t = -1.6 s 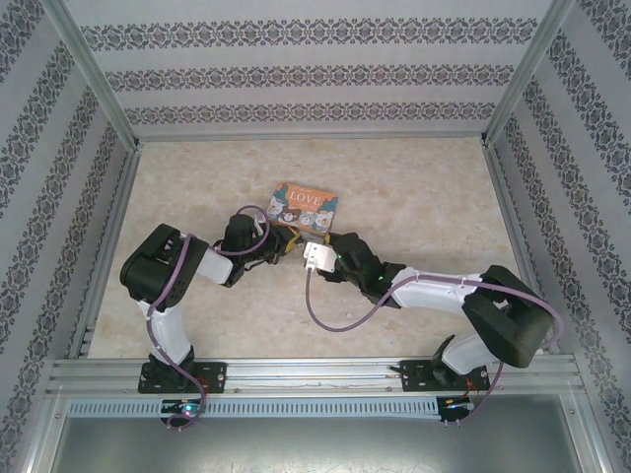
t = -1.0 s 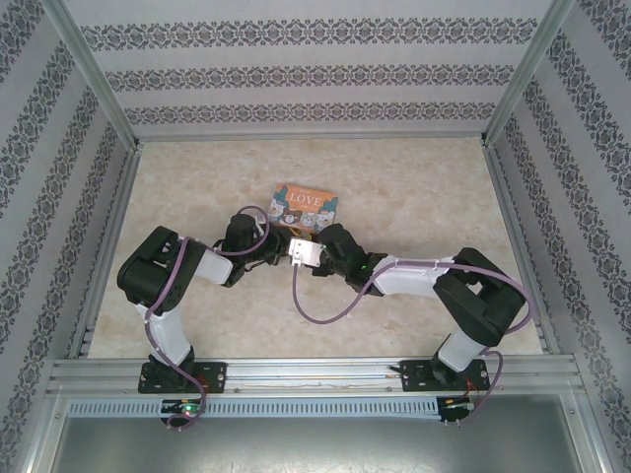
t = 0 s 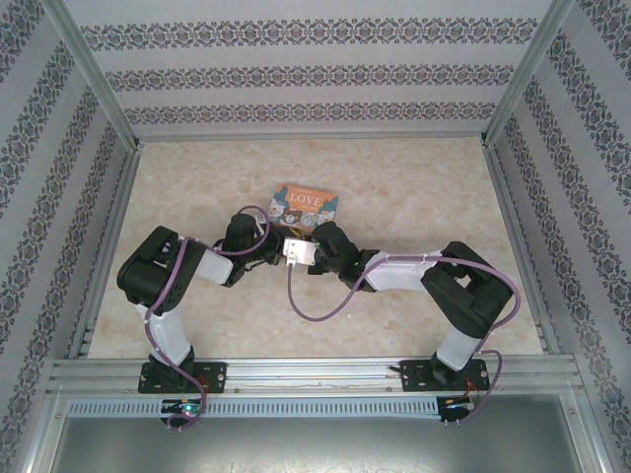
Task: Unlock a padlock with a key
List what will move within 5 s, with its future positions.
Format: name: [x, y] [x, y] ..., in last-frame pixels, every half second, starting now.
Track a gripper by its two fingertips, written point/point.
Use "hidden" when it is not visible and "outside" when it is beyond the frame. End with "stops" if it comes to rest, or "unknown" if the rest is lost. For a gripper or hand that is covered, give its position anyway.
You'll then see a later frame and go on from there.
orange LOVE tin box: [302, 212] [302, 211] [302, 211] [302, 211] [303, 210] [304, 210] [304, 211] [306, 212] [315, 212] [320, 212] [321, 212]
small blue padlock: hidden hidden hidden hidden hidden hidden [304, 236] [309, 236] [324, 237] [332, 238] [332, 239]
robot's left gripper: [300, 236]/[301, 235] [300, 236]/[301, 235] [299, 234]/[300, 233] [299, 234]/[300, 233] [301, 234]/[301, 233] [302, 235]/[303, 233] [302, 236]/[303, 232] [297, 235]/[301, 226] [272, 216]/[282, 209] [254, 214]/[267, 208] [252, 218]/[267, 212]
robot's right gripper: [301, 247]/[302, 240] [299, 246]/[300, 243] [300, 242]/[300, 242] [300, 241]/[300, 241] [301, 241]/[301, 241] [303, 241]/[303, 241] [304, 241]/[304, 241] [312, 245]/[312, 245] [330, 243]/[330, 243] [339, 243]/[339, 243] [338, 247]/[338, 247]

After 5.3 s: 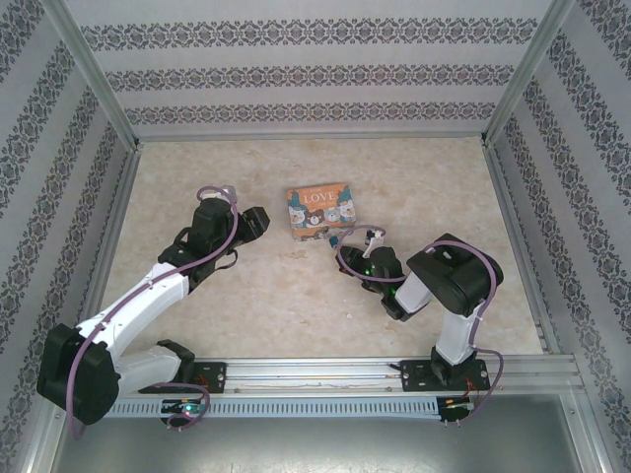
small silver key: [337, 247] [333, 251] [331, 252] [331, 252] [331, 252] [331, 252] [331, 252] [332, 257] stops
robot's left gripper: [252, 218]/[267, 212] [252, 218]/[267, 212] [249, 218]/[267, 211] [250, 210]/[278, 202] [273, 191]/[300, 186] [300, 176]/[326, 173] [301, 188]/[328, 188] [297, 196]/[324, 197] [288, 204]/[316, 203] [299, 205]/[315, 203] [311, 216]/[323, 214]
robot's right gripper: [338, 247]/[338, 247] [339, 247]/[341, 248] [339, 242]/[352, 247] [338, 231]/[361, 237] [352, 222]/[375, 231] [357, 219]/[379, 228] [345, 212]/[365, 223] [332, 201]/[351, 209] [336, 207]/[357, 214] [344, 234]/[362, 237] [331, 247]/[343, 249]

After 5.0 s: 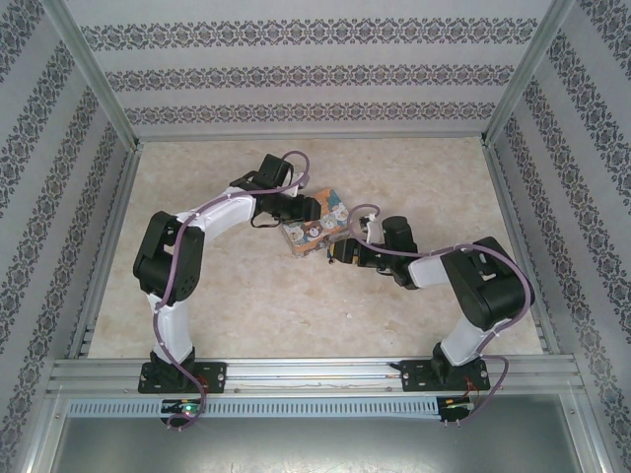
robot's right gripper: [330, 247]/[343, 249] [324, 242]/[335, 243] [320, 241]/[328, 241] [318, 242]/[325, 242] [320, 244]/[324, 243] [321, 245]/[322, 245] [323, 245]/[323, 245] [327, 244]/[327, 244] [330, 239]/[330, 239] [333, 235]/[333, 235] [334, 231]/[334, 231]

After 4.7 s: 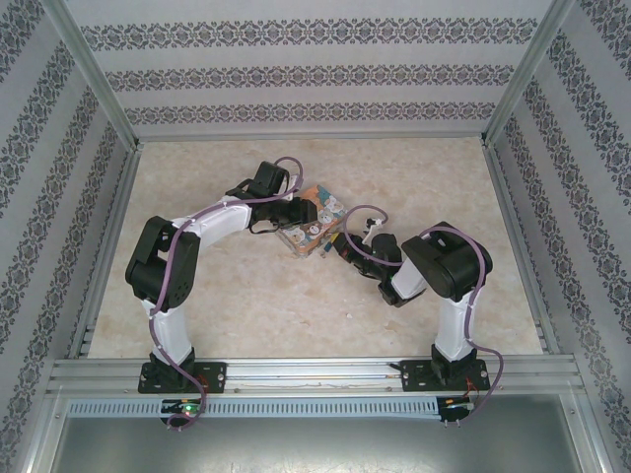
small blue padlock: [327, 245] [333, 242] [339, 239] [346, 235] [354, 230] [359, 229] [363, 232] [367, 234] [370, 242] [366, 257] [358, 276]
small silver key: [323, 254] [329, 251] [335, 248] [341, 244] [349, 239] [354, 239] [360, 242] [364, 243] [368, 253] [365, 270] [359, 289]
robot's left gripper: [310, 218]/[319, 216] [310, 218]/[319, 216] [310, 219]/[320, 216] [301, 218]/[314, 215] [267, 198]/[285, 194] [231, 196]/[262, 197] [224, 198]/[256, 211] [229, 216]/[259, 232] stops
robot's right gripper: [333, 234]/[333, 234] [335, 229]/[335, 229] [342, 227]/[342, 227] [354, 225]/[354, 225] [361, 219]/[361, 219] [366, 218]/[366, 218] [370, 219]/[370, 219] [372, 220]/[372, 220] [373, 229]/[373, 229] [366, 245]/[366, 245] [356, 264]/[356, 264]

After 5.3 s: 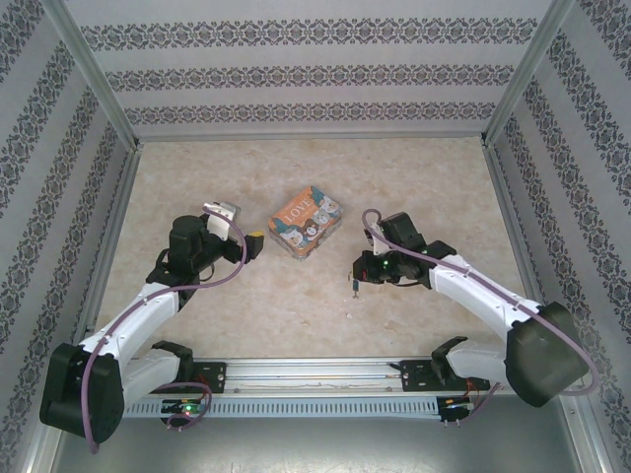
small blue padlock: [355, 283] [351, 287] [347, 291] [342, 295] stops
small silver key: [356, 296] [353, 299] [348, 303] [344, 306] stops
robot's left gripper: [233, 214]/[262, 230] [233, 215]/[262, 231] [234, 215]/[263, 232] [234, 215]/[263, 232] [235, 216]/[264, 232] [236, 216]/[265, 233] [236, 216]/[265, 233] [236, 216]/[265, 234] [236, 216]/[264, 233] [232, 215]/[262, 232] [218, 212]/[251, 226]
robot's right gripper: [352, 271]/[352, 271] [348, 276]/[348, 276] [343, 279]/[343, 279] [339, 284]/[339, 284] [336, 286]/[336, 286] [336, 286]/[336, 286] [334, 285]/[338, 286] [333, 281]/[340, 282] [338, 271]/[348, 272] [359, 246]/[377, 248] [377, 227]/[410, 230]

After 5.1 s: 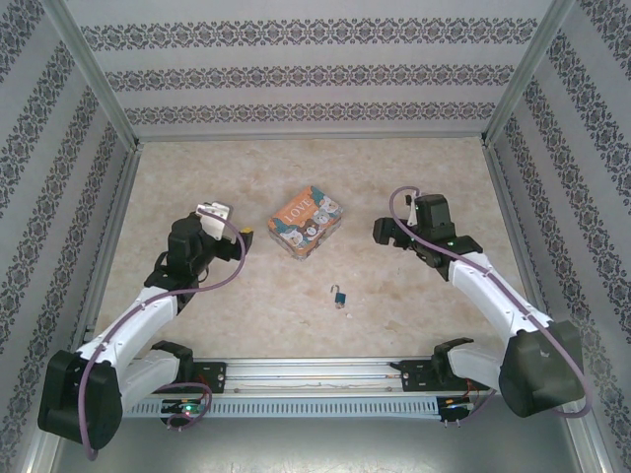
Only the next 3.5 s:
robot's left gripper: [215, 212]/[249, 226] [185, 213]/[223, 214] [170, 221]/[208, 219] [163, 229]/[201, 224] [166, 236]/[202, 232] [183, 220]/[217, 220] [192, 223]/[226, 225] [186, 214]/[220, 213]
robot's right gripper: [380, 225]/[413, 228] [404, 215]/[440, 217] [414, 218]/[450, 219] [409, 222]/[443, 223] [414, 210]/[448, 212] stops

